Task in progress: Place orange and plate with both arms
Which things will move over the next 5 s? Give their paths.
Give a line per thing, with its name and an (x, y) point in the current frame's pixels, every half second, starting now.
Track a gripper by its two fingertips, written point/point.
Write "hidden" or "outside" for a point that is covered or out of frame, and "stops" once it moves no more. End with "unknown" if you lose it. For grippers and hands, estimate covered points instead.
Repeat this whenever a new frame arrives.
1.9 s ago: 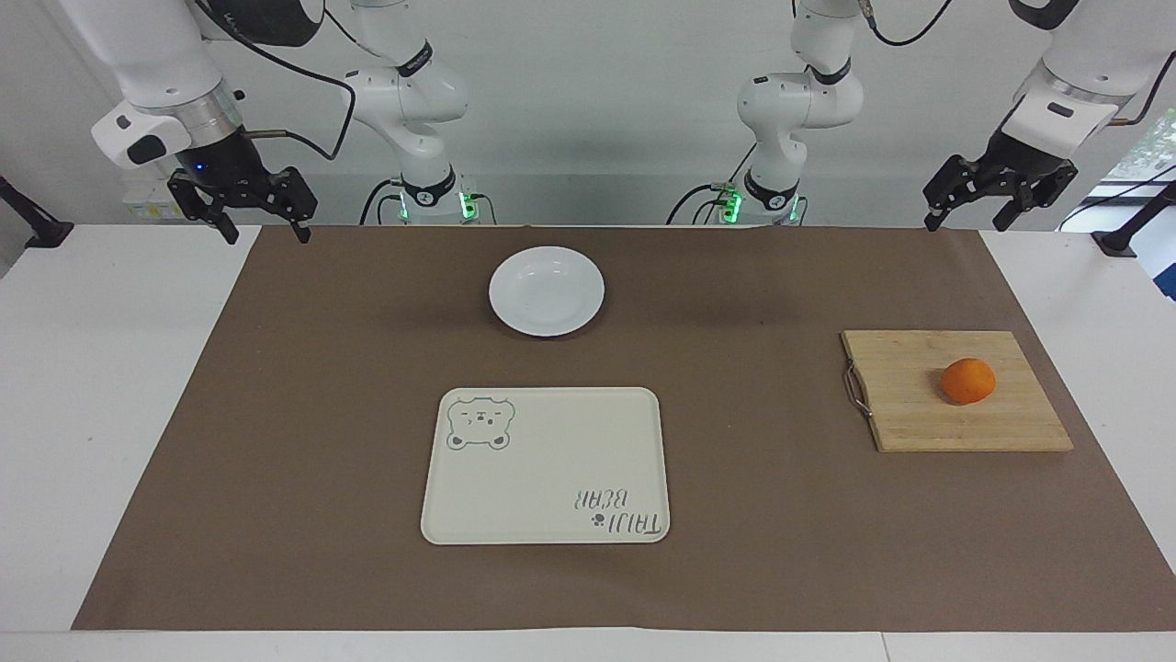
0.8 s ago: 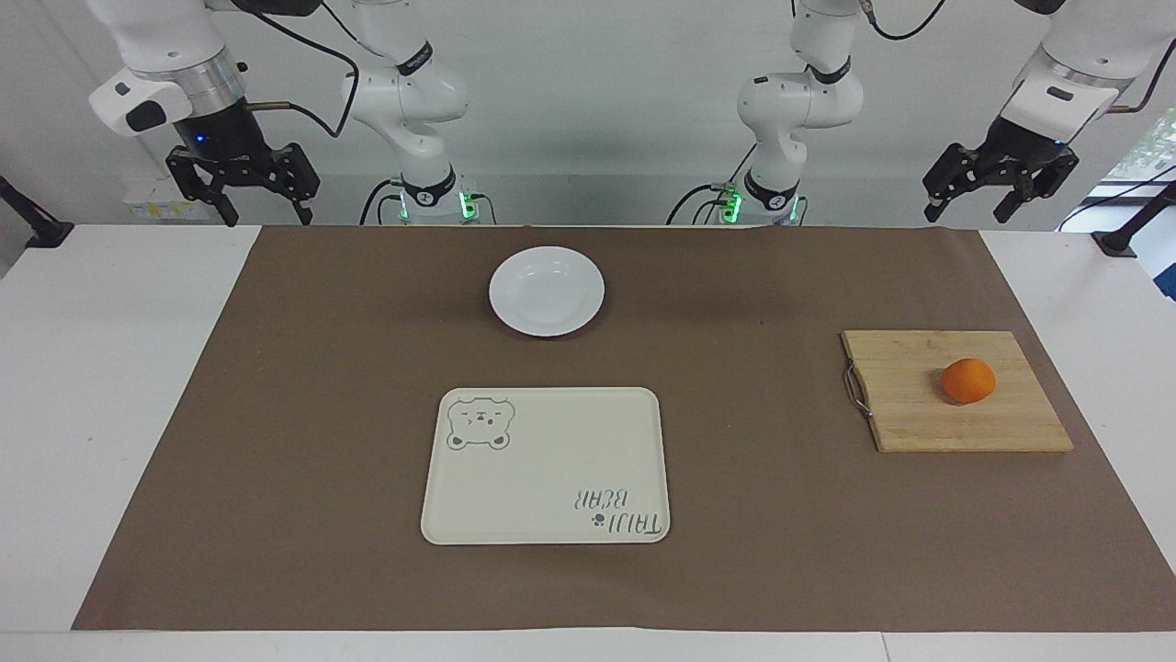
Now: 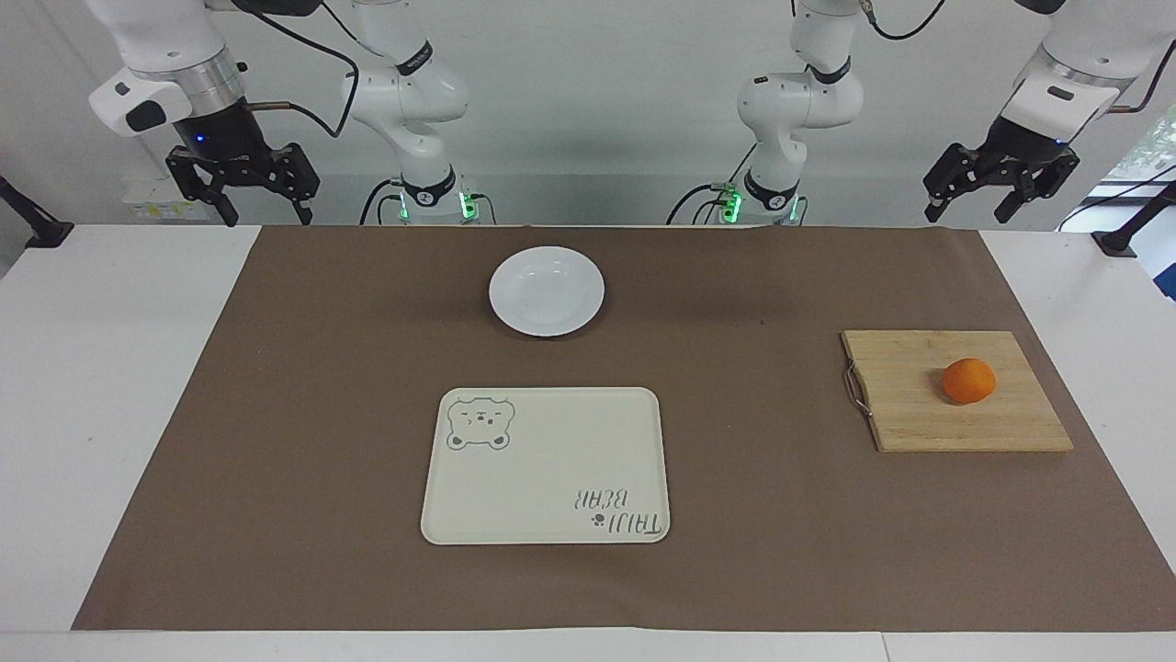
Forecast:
orange: (968, 381) (968, 381) (968, 381) (968, 381) (968, 381) (968, 381) (970, 381) (979, 377) (922, 372) (780, 363) (654, 323)
robot's left gripper: (936, 217)/(1000, 216) (938, 218)/(1002, 218) (947, 231)/(1011, 230) (972, 293)/(1032, 291) (978, 353)/(1032, 352) (965, 387)/(1013, 385) (948, 386)/(990, 384) (957, 382)/(994, 381) (901, 375)/(945, 378) (755, 363)/(798, 371) (615, 319)/(655, 329)

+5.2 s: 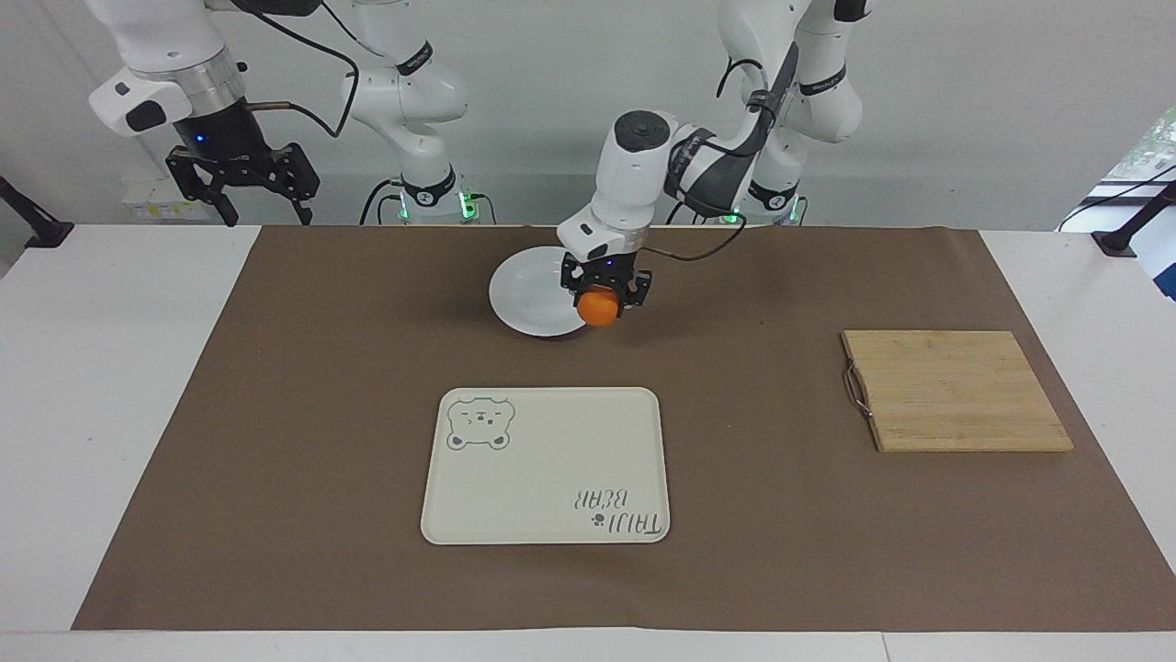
orange: (597, 305) (558, 298) stops
robot's left gripper: (573, 305)/(611, 314) (538, 299)/(573, 309) (527, 295)/(570, 308) (559, 285)/(607, 295) (691, 307)/(744, 313) (852, 308)/(913, 312) (935, 244)/(1001, 244) stops
robot's right gripper: (235, 221)/(305, 220) (235, 221)/(305, 220) (235, 221)/(305, 220) (235, 221)/(305, 220) (235, 221)/(305, 220) (235, 221)/(305, 220) (235, 221)/(305, 220) (262, 228)/(329, 224) (367, 260)/(421, 247) (452, 295)/(496, 279) (476, 301)/(514, 283)

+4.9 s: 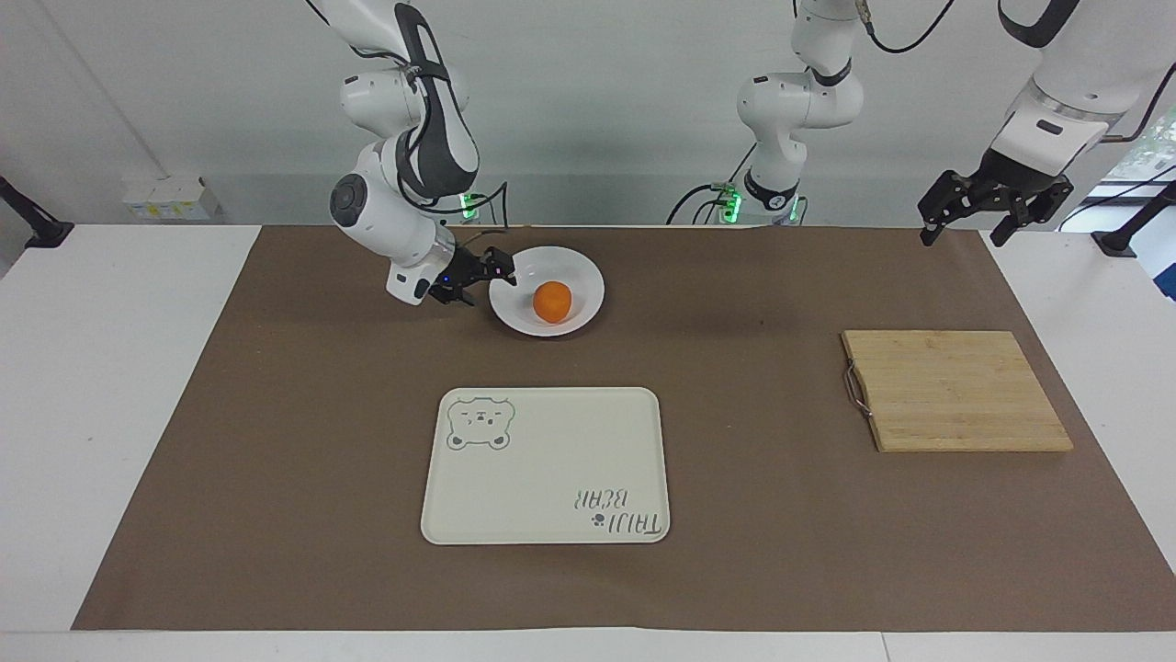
orange: (551, 302) (551, 302) (551, 302) (554, 302) (560, 304) (570, 314) (560, 332) (551, 386) (556, 447) (559, 471) (564, 481)
white plate: (546, 291) (546, 291) (546, 291) (550, 290) (555, 291) (562, 298) (558, 321) (553, 374) (553, 430) (555, 451) (564, 456)
robot's right gripper: (473, 301)/(512, 283) (486, 304)/(519, 285) (492, 299)/(523, 283) (505, 294)/(518, 288) (512, 290)/(515, 288) (521, 294)/(523, 292) (516, 315)/(519, 313) (507, 361)/(509, 360) (506, 416)/(509, 415) (509, 435)/(512, 435) (511, 440)/(523, 437)

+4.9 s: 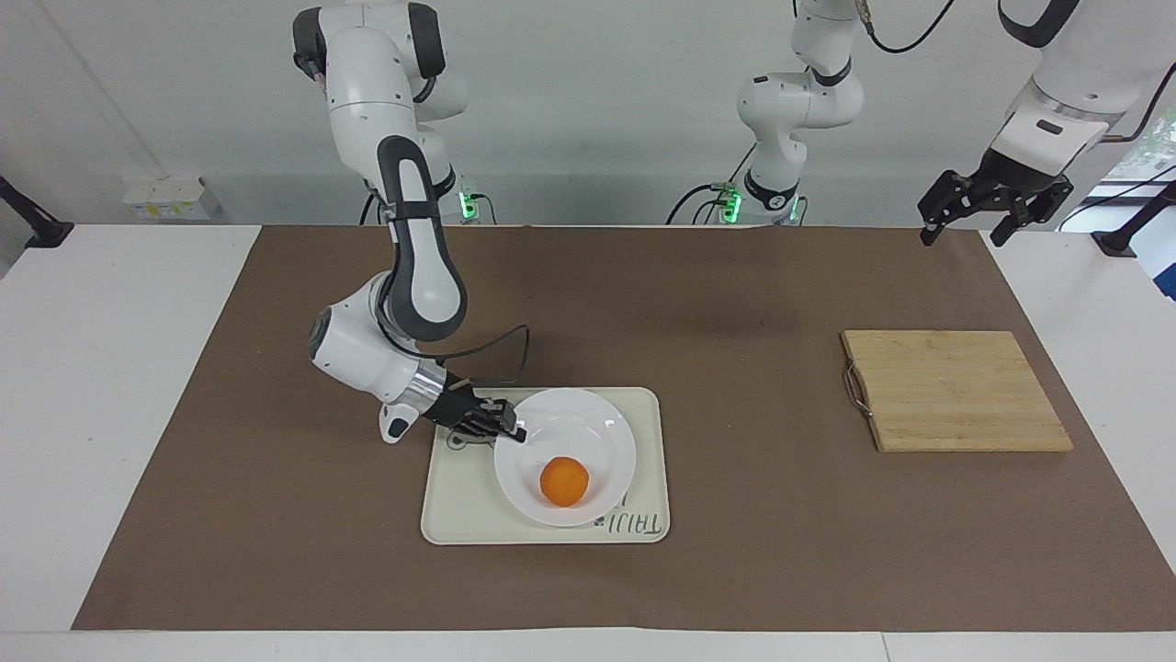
robot's left gripper: (931, 240)/(996, 240) (931, 240)/(996, 240) (931, 240)/(996, 240) (931, 240)/(996, 240) (931, 240)/(996, 240) (911, 202)/(971, 202) (925, 195)/(983, 193) stops
robot's right gripper: (513, 440)/(521, 438) (476, 445)/(514, 435) (396, 433)/(447, 417) (327, 374)/(387, 361) (256, 282)/(321, 279) (241, 232)/(307, 235) (247, 225)/(312, 230) (235, 212)/(303, 217) stops

